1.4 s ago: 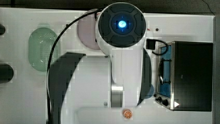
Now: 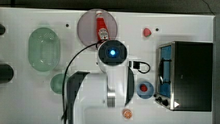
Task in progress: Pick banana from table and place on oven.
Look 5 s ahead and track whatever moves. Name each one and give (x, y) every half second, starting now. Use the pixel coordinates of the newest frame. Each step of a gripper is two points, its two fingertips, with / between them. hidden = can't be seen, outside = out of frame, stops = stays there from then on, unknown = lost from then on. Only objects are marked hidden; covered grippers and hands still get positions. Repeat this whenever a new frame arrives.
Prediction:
peeled toy banana: hidden hidden hidden hidden hidden hidden (144, 49) (172, 57) (202, 69) hidden hidden
gripper: (118, 78)/(107, 65) (117, 83)/(107, 72) (115, 77)/(107, 66) (109, 84)/(103, 75) (109, 76)/(106, 72) (111, 70)/(107, 65) (123, 59)/(119, 51) (168, 68)/(165, 60) (201, 83)/(196, 76) (201, 89)/(191, 79) (203, 82)/(187, 70)

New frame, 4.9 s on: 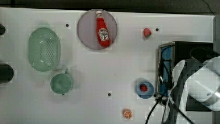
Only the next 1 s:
gripper: (202, 83)/(187, 71) (207, 81)/(188, 66) (159, 68)/(142, 47)

